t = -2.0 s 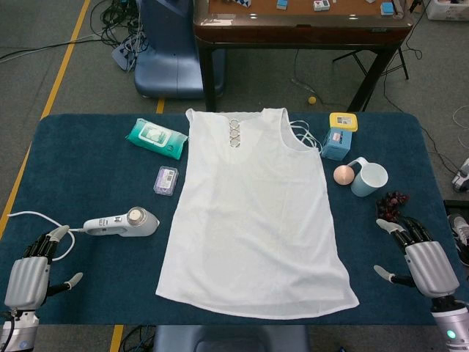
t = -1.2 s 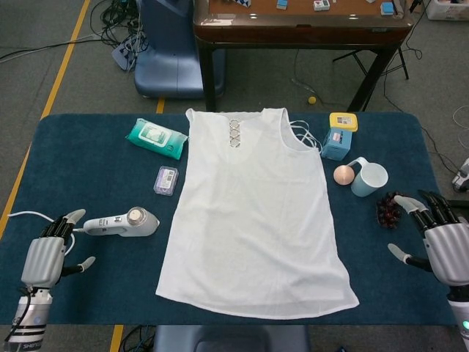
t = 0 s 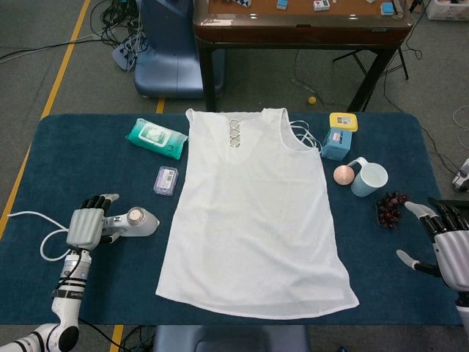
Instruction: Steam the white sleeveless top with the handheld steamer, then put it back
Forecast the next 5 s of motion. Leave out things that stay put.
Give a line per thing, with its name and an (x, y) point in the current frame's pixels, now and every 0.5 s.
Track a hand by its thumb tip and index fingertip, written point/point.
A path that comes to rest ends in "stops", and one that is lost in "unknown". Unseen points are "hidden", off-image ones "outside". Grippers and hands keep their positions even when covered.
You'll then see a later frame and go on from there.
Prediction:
white handheld steamer: (124, 223) (123, 221) (122, 219) (124, 219) (126, 218) (140, 222) (171, 229) (203, 237) (218, 246) (215, 232) (202, 215)
left robot hand: (120, 232)/(119, 196) (111, 227)/(112, 202) (111, 221)/(113, 205) (115, 219)/(116, 207) (118, 220)/(118, 207) (131, 224)/(132, 210) (161, 230)/(163, 214) (195, 237)/(198, 221) (210, 246)/(215, 230) (209, 233)/(213, 218) (196, 216)/(199, 201)
right robot hand: (397, 251)/(405, 203) (396, 249)/(404, 202) (395, 249)/(402, 202) (393, 250)/(400, 203) (385, 255)/(389, 208) (362, 257)/(351, 224) (330, 265)/(305, 241) (308, 271)/(283, 251) (306, 277)/(281, 257) (306, 280)/(282, 261) (306, 280)/(282, 261)

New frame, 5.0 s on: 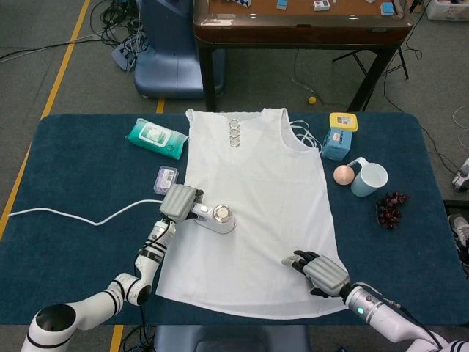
white handheld steamer: (202, 215) (192, 214) (199, 238) (201, 257) (204, 264) (217, 240) (221, 233) (224, 246) (222, 268) (213, 278) (188, 274)
left robot hand: (196, 216)/(199, 201) (187, 217)/(191, 202) (191, 240)/(196, 225) (193, 259)/(199, 245) (196, 264)/(203, 249) (209, 241)/(214, 225) (215, 234)/(219, 219) (217, 247)/(222, 232) (214, 268)/(222, 254) (205, 279)/(215, 265) (180, 276)/(189, 260)

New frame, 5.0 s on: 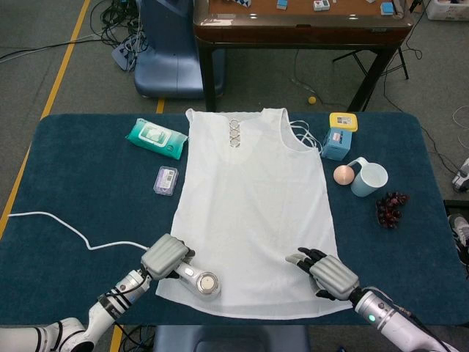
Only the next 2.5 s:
white handheld steamer: (188, 274) (152, 237) (130, 219) stops
left robot hand: (180, 276)/(189, 260) (143, 240)/(147, 224) (121, 224)/(123, 206) (123, 226)/(124, 203) (124, 229)/(126, 191) (122, 236)/(120, 190)
right robot hand: (311, 282)/(285, 258) (323, 263)/(308, 222) (336, 259)/(325, 214) (340, 258)/(329, 213) (342, 257)/(333, 212) (349, 255)/(341, 210)

